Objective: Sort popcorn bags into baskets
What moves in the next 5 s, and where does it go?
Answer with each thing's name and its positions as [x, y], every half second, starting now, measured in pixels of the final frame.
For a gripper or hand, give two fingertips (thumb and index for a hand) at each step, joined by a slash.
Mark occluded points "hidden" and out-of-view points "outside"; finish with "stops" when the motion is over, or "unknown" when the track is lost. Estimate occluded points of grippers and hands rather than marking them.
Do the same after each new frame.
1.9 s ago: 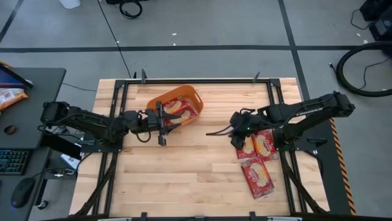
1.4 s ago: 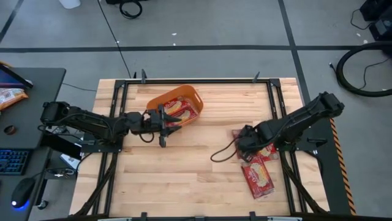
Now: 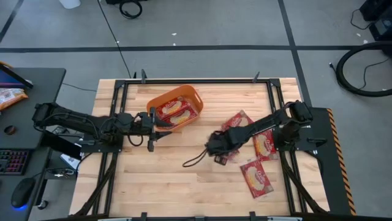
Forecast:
red popcorn bag: [257, 179] [257, 179] [257, 179] [236, 163] [224, 159] [222, 158] [222, 158] [222, 158] [221, 158] [216, 156] [200, 139]
red popcorn bag: [225, 145] [216, 138] [216, 138] [210, 133] [206, 131] stops
robot's right gripper: [222, 150]/[223, 146] [233, 169]/[234, 165] [262, 180]/[264, 176] [243, 161]/[244, 157] [221, 161]/[221, 156] [235, 177]/[233, 172] [237, 177]/[234, 167] [235, 173]/[233, 165] [232, 170]/[232, 170] [223, 164]/[223, 164] [211, 138]/[211, 137]

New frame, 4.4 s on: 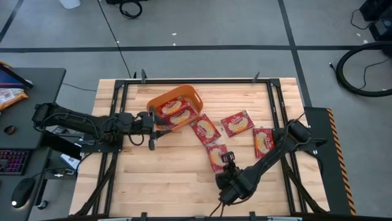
red popcorn bag: [219, 160] [203, 143] [188, 126] [172, 109] [171, 105] [172, 103] [174, 105] stops
human hand: outside outside outside outside outside [182, 213]/[190, 202] [190, 213]/[208, 198] outside outside outside outside
robot's left gripper: [173, 124]/[173, 130] [170, 128]/[169, 135] [167, 136]/[165, 143] [165, 142]/[163, 149] [165, 141]/[163, 148] [166, 138]/[164, 145] [166, 136]/[165, 143] [166, 136]/[165, 143] [166, 126]/[167, 132] stops
robot's right gripper: [225, 168]/[225, 167] [214, 144]/[214, 144] [193, 115]/[193, 115] [170, 105]/[170, 104] [160, 98]/[160, 97] [164, 90]/[164, 90] [180, 91]/[180, 90] [198, 96]/[195, 91] [210, 100]/[211, 94] [218, 120]/[219, 114] [210, 142]/[209, 135]

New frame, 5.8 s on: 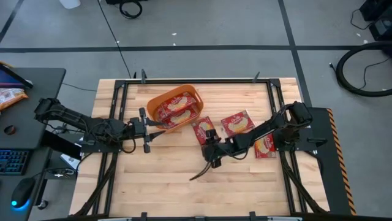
red popcorn bag: [205, 131] [206, 131] [206, 130] [203, 131] [197, 138] [191, 129] [185, 118] [179, 107] [171, 107] [170, 105] [176, 103]
human hand: outside outside outside outside outside outside outside outside outside [195, 219]/[200, 214] [216, 217]/[224, 211]
robot's left gripper: [166, 124]/[167, 131] [166, 124]/[167, 131] [166, 124]/[167, 131] [166, 124]/[167, 131] [166, 124]/[167, 131] [166, 124]/[167, 131] [166, 124]/[167, 131] [166, 141]/[164, 148] stops
robot's right gripper: [202, 151]/[201, 145] [203, 151]/[202, 146] [205, 146]/[205, 141] [205, 144]/[205, 144] [199, 134]/[199, 134] [192, 110]/[192, 110] [182, 95]/[182, 95] [176, 93]/[176, 93] [164, 93]/[164, 93] [167, 94]/[167, 94] [187, 93]/[187, 92]

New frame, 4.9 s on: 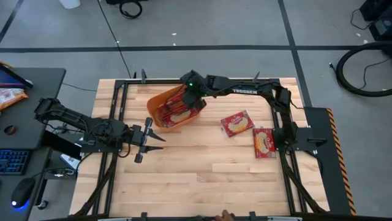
red popcorn bag: [237, 123] [237, 123] [237, 123] [237, 123] [237, 123] [237, 123] [235, 122] [230, 123] [219, 115] [196, 108] [178, 107]
robot's right gripper: [184, 94]/[184, 93] [197, 96]/[195, 91] [214, 108]/[213, 102] [232, 125]/[232, 119] [241, 134]/[240, 129] [241, 133]/[241, 127] [239, 130]/[239, 129] [234, 130]/[234, 130] [226, 118]/[226, 118] [205, 109]/[205, 109] [190, 100]/[190, 100]

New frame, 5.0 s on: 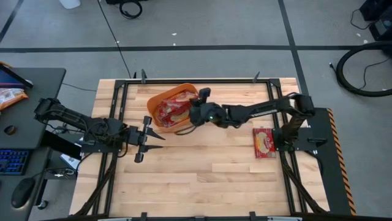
red popcorn bag: [265, 143] [265, 143] [265, 143] [265, 143] [264, 143] [256, 140] [228, 129] [222, 128] stops
robot's right gripper: [190, 100]/[190, 100] [183, 102]/[183, 99] [207, 115]/[207, 110] [242, 141]/[244, 136] [260, 147]/[264, 143] [253, 143]/[255, 139] [217, 137]/[217, 131] [212, 137]/[214, 132] [213, 135]/[216, 128] [217, 136]/[220, 130] [221, 135]/[221, 135]

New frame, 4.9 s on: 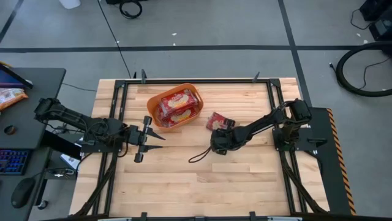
red popcorn bag: [221, 125] [221, 127] [221, 126] [209, 120] [195, 118] [176, 107] [176, 103] [178, 102] stops
robot's left gripper: [165, 140]/[164, 147] [165, 140]/[164, 147] [165, 140]/[164, 147] [165, 140]/[164, 147] [165, 140]/[164, 147] [165, 140]/[164, 147] [165, 140]/[164, 147] [165, 139]/[163, 146] [162, 136]/[160, 143] [158, 114]/[159, 120] [152, 110]/[153, 116]
robot's right gripper: [221, 135]/[221, 135] [218, 132]/[218, 131] [217, 130]/[217, 130] [208, 123]/[208, 123] [194, 115]/[194, 115] [180, 105]/[180, 105] [180, 100]/[180, 99] [191, 99]/[191, 92] [206, 105]/[206, 99] [222, 113]/[224, 107] [235, 116]/[236, 110]

